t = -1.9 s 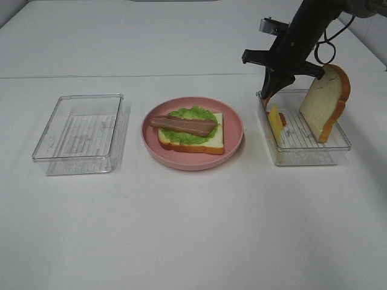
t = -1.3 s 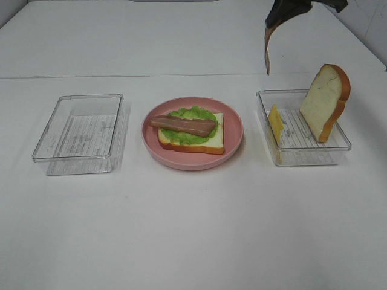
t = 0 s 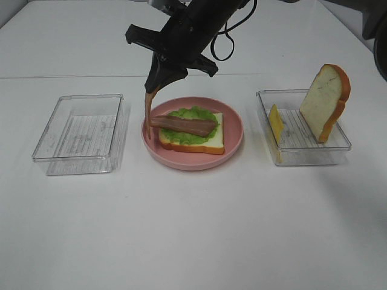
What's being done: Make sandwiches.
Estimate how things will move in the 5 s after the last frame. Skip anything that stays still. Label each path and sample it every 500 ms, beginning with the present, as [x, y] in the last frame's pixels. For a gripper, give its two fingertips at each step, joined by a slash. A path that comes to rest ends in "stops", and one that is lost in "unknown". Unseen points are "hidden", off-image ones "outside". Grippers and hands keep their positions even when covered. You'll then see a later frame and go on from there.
bacon strip: [148, 113] [162, 117] [184, 117] [189, 120] [195, 122] stops
black robot gripper: [146, 92]/[149, 93] [167, 104]/[170, 106] [198, 105]/[200, 106] [193, 114]/[210, 110] [183, 108]/[227, 98] [194, 93]/[240, 84] [226, 98]/[275, 96] [257, 103]/[307, 109] [249, 122]/[294, 129] [254, 125]/[288, 130] [265, 128]/[283, 125]

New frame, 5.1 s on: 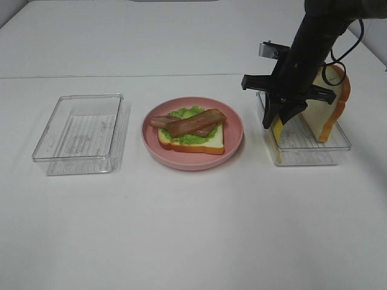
yellow cheese slice: [276, 124] [277, 124] [240, 119] [201, 113] [169, 109] [177, 117] [186, 125] [189, 127] stops
black robot gripper: [266, 128]/[282, 124] [271, 127]/[276, 125] [236, 116]/[240, 116] [199, 105]/[203, 107] [167, 96]/[173, 100] [174, 98]/[196, 107] [181, 101]/[218, 113] [213, 79]/[261, 83] [274, 52]/[325, 46] [314, 58]/[366, 60] [306, 93]/[346, 94]

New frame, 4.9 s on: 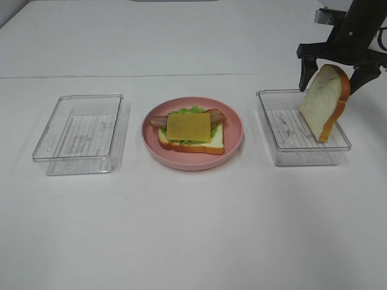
white bread slice: [325, 103] [325, 104] [330, 80] [313, 47] [246, 55] [200, 83] [189, 101] [187, 115] [193, 120] stops
black robot gripper: [302, 91]/[349, 95] [319, 98]/[340, 93] [324, 74]/[344, 68] [309, 39]/[326, 37] [244, 44]/[257, 51] [198, 73]/[210, 83] [188, 90]/[199, 101] [186, 102]/[202, 114] [192, 96]/[228, 115] [239, 77]/[289, 86] [308, 75]/[356, 78]

